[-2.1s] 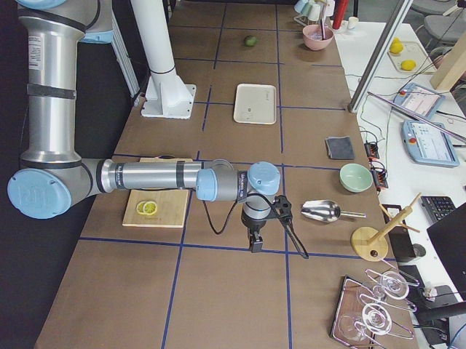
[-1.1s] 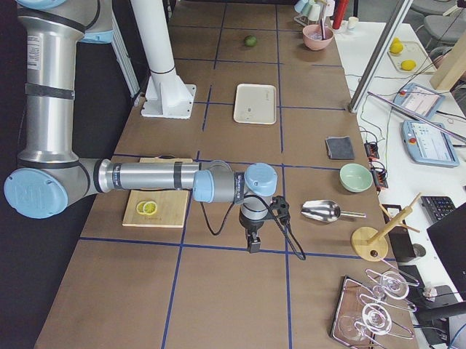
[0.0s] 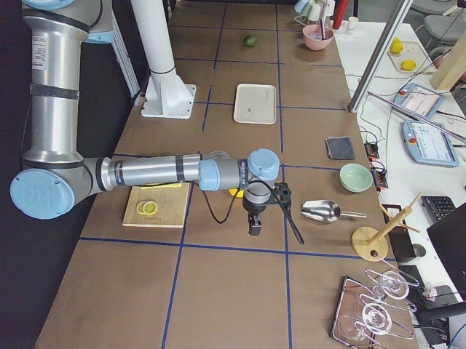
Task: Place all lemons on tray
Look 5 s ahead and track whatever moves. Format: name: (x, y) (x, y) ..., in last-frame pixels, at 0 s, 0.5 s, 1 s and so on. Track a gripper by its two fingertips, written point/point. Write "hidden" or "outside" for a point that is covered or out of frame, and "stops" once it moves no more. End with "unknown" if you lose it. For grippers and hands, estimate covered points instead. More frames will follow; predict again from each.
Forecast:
yellow lemon: (240, 190) (240, 190) (240, 190) (240, 190) (240, 190) (240, 189) (241, 187) (243, 171) (247, 136) (251, 106) (252, 107)
right gripper: (255, 235)/(255, 230) (251, 220)/(251, 214) (248, 206)/(248, 199) (244, 194)/(244, 186) (242, 195)/(242, 188) (240, 197)/(240, 189) (241, 194)/(242, 186) (243, 178)/(245, 170) (247, 143)/(249, 136) (250, 113)/(253, 106) (250, 113)/(254, 106)

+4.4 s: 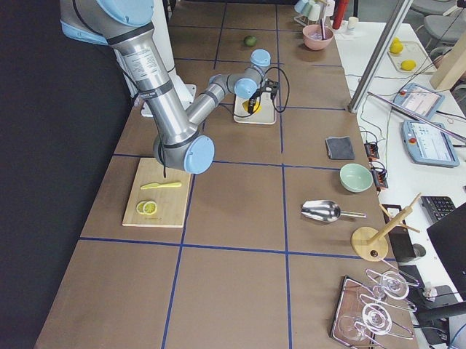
right gripper: (250, 113)/(253, 106) (250, 113)/(254, 106) (250, 113)/(254, 107) (251, 113)/(255, 107) (252, 113)/(255, 107) (254, 116)/(257, 110) (256, 137)/(258, 130) (258, 157)/(260, 151) (260, 174)/(260, 168) (259, 184)/(259, 178) (258, 193)/(258, 187)

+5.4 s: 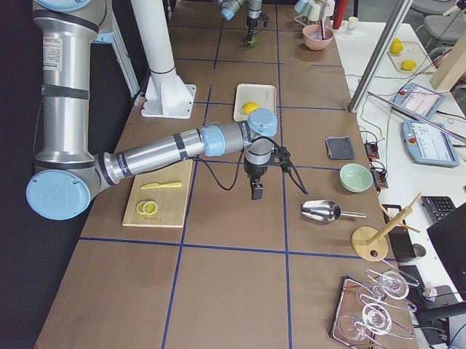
green lemon: (250, 41) (252, 45) (248, 65) (248, 77) (250, 83) (252, 89) (253, 92) stops
right gripper: (256, 200)/(256, 194) (255, 206)/(255, 201) (253, 216)/(253, 210) (252, 225)/(252, 219) (252, 228)/(252, 222) (251, 231)/(251, 225) (251, 232)/(251, 226) stops
left gripper: (249, 45)/(250, 40) (252, 49)/(252, 44) (248, 69)/(249, 63) (248, 82)/(249, 75) (249, 88)/(251, 81) (251, 94)/(253, 88) (253, 94)/(254, 88) (254, 89)/(255, 83) (257, 60)/(258, 55) (260, 32)/(261, 28) outside

